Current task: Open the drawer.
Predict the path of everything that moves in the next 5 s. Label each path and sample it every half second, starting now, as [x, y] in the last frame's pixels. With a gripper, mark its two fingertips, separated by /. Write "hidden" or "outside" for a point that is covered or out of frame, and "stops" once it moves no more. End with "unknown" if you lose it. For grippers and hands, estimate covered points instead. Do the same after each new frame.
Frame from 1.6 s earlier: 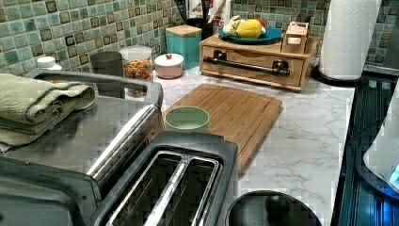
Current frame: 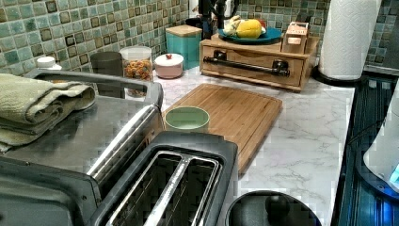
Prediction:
wooden drawer with black handle: [257, 60] [257, 60] [257, 60] [257, 60] [257, 60] [257, 60] [257, 60] [254, 63] [247, 69] [242, 73] [239, 76]
black robot gripper: [207, 35]/[221, 27] [228, 52]/[240, 41] [246, 66]/[256, 53] [247, 74]/[257, 60] [242, 80]/[252, 65] [238, 86]/[247, 71] [238, 90]/[247, 74] [231, 93]/[241, 77] [219, 102]/[231, 86] [211, 110]/[223, 92] [206, 113]/[219, 95]

